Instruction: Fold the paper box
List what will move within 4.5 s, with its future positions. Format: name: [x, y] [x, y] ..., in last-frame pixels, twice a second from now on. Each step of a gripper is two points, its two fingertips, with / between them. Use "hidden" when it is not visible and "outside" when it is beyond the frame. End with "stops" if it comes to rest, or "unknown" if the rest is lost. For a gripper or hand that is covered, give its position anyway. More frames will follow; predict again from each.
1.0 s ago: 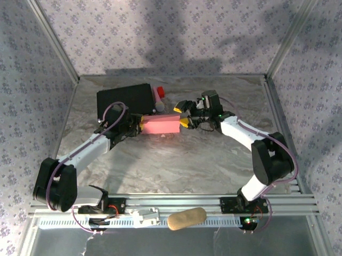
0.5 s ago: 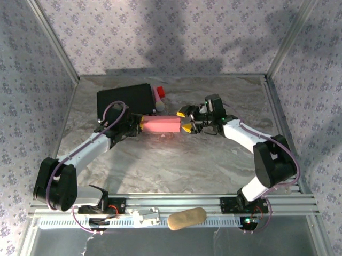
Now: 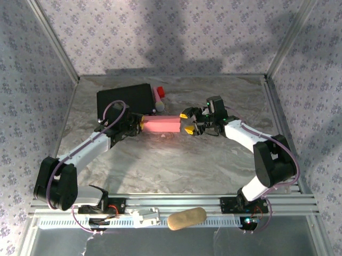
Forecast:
pink paper box: [161, 124] [160, 124] [159, 123] [170, 125] [180, 126] [179, 129] [179, 131] stops
robot's left gripper: [143, 123]/[143, 119] [142, 123]/[142, 119] [141, 123]/[141, 118] [142, 121]/[142, 120] [160, 143]/[162, 136] [133, 132]/[145, 119] [96, 136]/[117, 132] [95, 130]/[114, 128] [92, 125]/[111, 122] [93, 124]/[111, 121]
robot's right gripper: [181, 116]/[185, 128] [178, 117]/[180, 122] [179, 119]/[179, 121] [180, 118]/[181, 120] [200, 128]/[203, 132] [217, 121]/[233, 131] [232, 127]/[252, 131] [232, 124]/[251, 127] [230, 123]/[248, 125] [229, 123]/[247, 124]

